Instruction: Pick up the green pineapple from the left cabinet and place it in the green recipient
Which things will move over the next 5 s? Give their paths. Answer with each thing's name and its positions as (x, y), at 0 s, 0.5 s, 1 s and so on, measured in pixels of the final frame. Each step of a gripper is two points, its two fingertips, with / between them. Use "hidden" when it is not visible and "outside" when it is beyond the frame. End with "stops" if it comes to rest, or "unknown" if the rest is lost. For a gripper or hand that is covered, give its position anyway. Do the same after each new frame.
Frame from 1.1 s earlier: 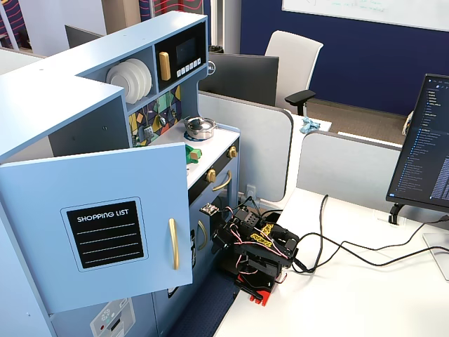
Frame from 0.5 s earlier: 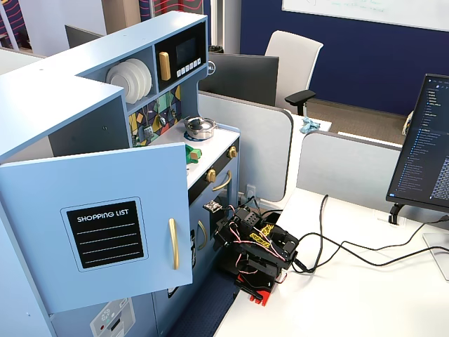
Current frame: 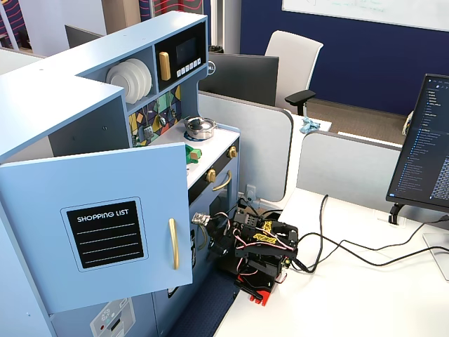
black robot gripper: (206, 259)/(209, 261) (182, 249)/(184, 254) (170, 232)/(171, 239) (156, 227)/(156, 240) (140, 231)/(141, 247) (131, 230)/(131, 248) (126, 229)/(126, 247) (122, 229)/(122, 247) (118, 231)/(118, 246) (114, 234)/(116, 244) (122, 223)/(123, 233)

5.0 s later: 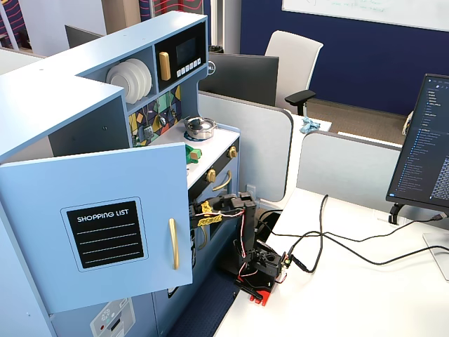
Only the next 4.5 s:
black robot gripper: (122, 223)/(123, 233) (142, 211)/(144, 221) (161, 198)/(162, 208) (164, 171)/(164, 181) (154, 147)/(151, 156) (141, 137)/(138, 147) (148, 139)/(147, 155) (175, 172)/(175, 184) (196, 218)/(199, 221) (210, 239)/(213, 242)

